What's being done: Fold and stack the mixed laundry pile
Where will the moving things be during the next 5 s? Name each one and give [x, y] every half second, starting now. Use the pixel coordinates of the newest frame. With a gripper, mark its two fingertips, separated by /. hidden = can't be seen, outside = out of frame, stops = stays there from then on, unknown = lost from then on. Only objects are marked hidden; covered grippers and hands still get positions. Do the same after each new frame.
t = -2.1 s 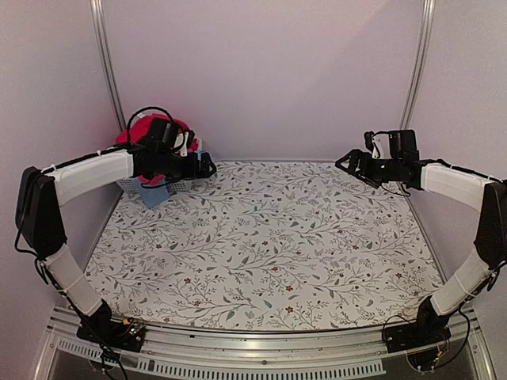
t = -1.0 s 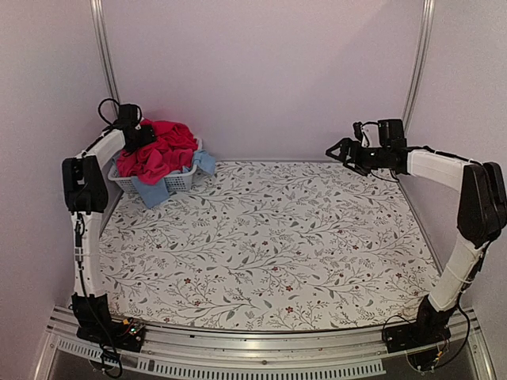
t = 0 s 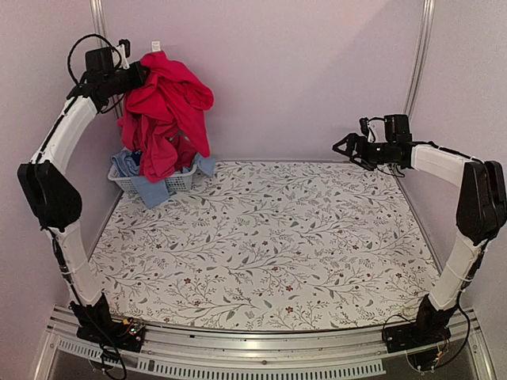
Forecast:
red t-shirt: [174, 99] [167, 129] [162, 146] [162, 147] [165, 139] [206, 128] [287, 174] [272, 154] [265, 164] [275, 227] [275, 227]
crumpled pink garment: [153, 139] [149, 153] [147, 161] [147, 161] [147, 160] [147, 157] stops
robot's left gripper: [146, 73]/[147, 72] [127, 135]/[133, 132] [123, 120]/[146, 112] [132, 137]/[146, 135] [139, 103]/[140, 103] [215, 63]/[215, 63] [270, 135]/[270, 135] [264, 141]/[264, 141] [292, 110]/[295, 112] [247, 146]/[274, 157] [219, 180]/[241, 181]
robot's right gripper: [334, 148]/[350, 159] [336, 151]/[352, 161] [336, 151]/[352, 161] [336, 145]/[351, 155] [339, 129]/[353, 143] [336, 94]/[350, 114] [350, 50]/[360, 77] [367, 34]/[368, 63] [366, 64]/[367, 90] [356, 132]/[368, 149] [296, 201]/[311, 203]

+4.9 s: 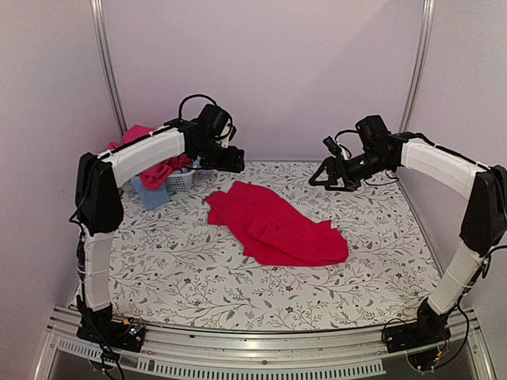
red t-shirt: [275, 227] [275, 227] [275, 227] [275, 225] [275, 223] [265, 220] [260, 219] [258, 219] [256, 219] [262, 230] [263, 232]
robot's left gripper: [220, 166]/[243, 168] [207, 198]/[228, 199] [198, 205]/[216, 204] [206, 199]/[211, 198] [192, 195]/[192, 195] [175, 209]/[175, 209] [175, 206]/[175, 206] [173, 206]/[173, 206] [158, 218]/[158, 218] [158, 227]/[158, 227] [159, 226]/[159, 226]
robot's right gripper: [309, 184]/[324, 189] [276, 229]/[293, 226] [285, 250]/[300, 243] [288, 249]/[304, 242] [313, 229]/[323, 227] [321, 206]/[331, 205] [255, 223]/[270, 215] [270, 225]/[270, 225] [335, 223]/[340, 222] [316, 235]/[329, 231] [294, 287]/[304, 275]

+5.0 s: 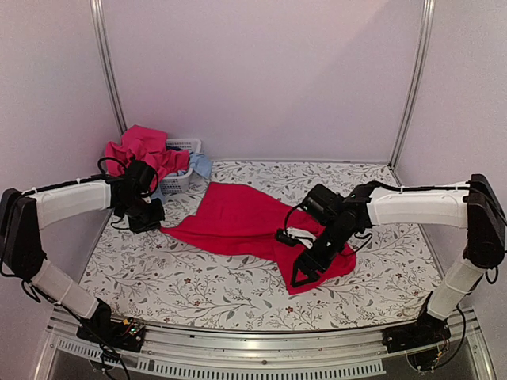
red t-shirt: [263, 232] [262, 231] [264, 223] [279, 186] [292, 157] [296, 167] [299, 151] [300, 132] [295, 116] [295, 129] [294, 161]
robot's left gripper: [159, 226]/[159, 226] [160, 226]/[160, 226] [160, 225]/[160, 225] [161, 154]/[161, 154] [155, 60]/[155, 60] [156, 39]/[156, 39] [166, 55]/[166, 55] [194, 60]/[194, 60] [184, 35]/[184, 35] [200, 104]/[200, 104] [209, 128]/[209, 128]
robot's right gripper: [293, 284]/[303, 272] [297, 300]/[308, 284] [297, 283]/[297, 283] [339, 125]/[339, 125] [413, 44]/[413, 44] [430, 21]/[430, 21] [404, 35]/[404, 35] [405, 36]/[405, 36] [412, 19]/[412, 19] [381, 119]/[381, 119] [381, 112]/[381, 112]

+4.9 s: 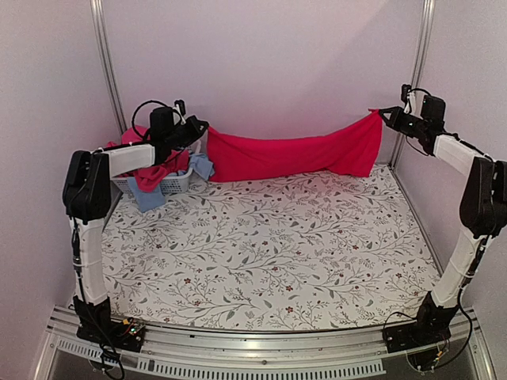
red t-shirt: [297, 154] [287, 180] [278, 204] [275, 217] [275, 221] stops
robot's left gripper: [207, 125]/[207, 125] [203, 170]/[203, 170] [179, 232]/[179, 232] [169, 260]/[169, 260] [158, 242]/[171, 234] [169, 241]/[182, 235] [171, 241]/[185, 235] [171, 242]/[184, 236] [166, 251]/[180, 244] stops
robot's right gripper: [380, 113]/[380, 113] [384, 158]/[384, 158] [377, 228]/[377, 228] [370, 274]/[372, 276] [365, 249]/[378, 259] [349, 249]/[361, 255] [343, 260]/[355, 263] [343, 269]/[343, 269] [325, 302]/[335, 300] [353, 269]/[362, 273] [340, 279]/[344, 280]

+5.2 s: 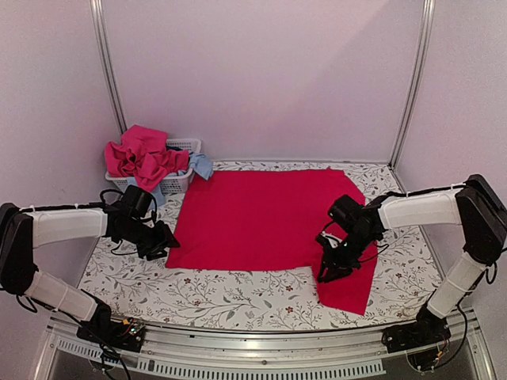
robot's left gripper: [167, 254]/[179, 245] [166, 255]/[178, 247] [165, 256]/[177, 247] [165, 256]/[177, 247] [161, 262]/[172, 253] [157, 265]/[167, 258] [163, 267]/[172, 261] [168, 265]/[168, 265] stops
robot's right gripper: [318, 282]/[324, 282] [347, 276]/[356, 279] [371, 277]/[380, 281] [369, 272]/[378, 275] [371, 269]/[371, 269] [373, 275]/[373, 275] [374, 273]/[374, 273] [375, 277]/[375, 277] [375, 278]/[375, 278] [369, 279]/[381, 284] [365, 280]/[377, 284]

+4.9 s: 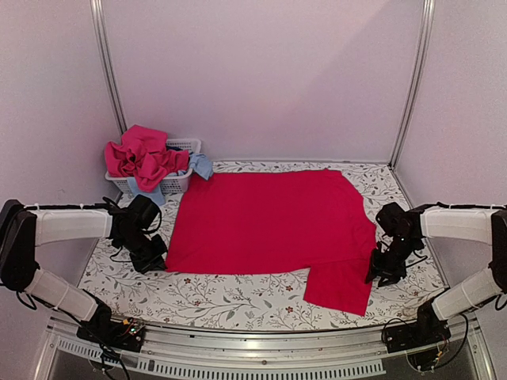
red t-shirt: [274, 227] [274, 227] [273, 227] [272, 228] [271, 231] [273, 232] [274, 227] [273, 220] [272, 217] stops
robot's left gripper: [166, 268]/[166, 268] [165, 268]/[166, 267] [163, 267]/[168, 263] [165, 274]/[172, 269] [167, 274]/[167, 274] [164, 267]/[164, 267] [165, 246]/[165, 246] [167, 232]/[167, 232] [171, 227]/[171, 227] [168, 227]/[168, 227] [167, 227]/[167, 227]
robot's right gripper: [366, 281]/[378, 285] [363, 278]/[374, 280] [363, 280]/[363, 280] [363, 280]/[363, 280] [364, 286]/[364, 286] [368, 276]/[368, 276] [372, 254]/[372, 254] [370, 233]/[370, 233] [362, 226]/[362, 226] [358, 225]/[358, 225] [355, 220]/[355, 220]

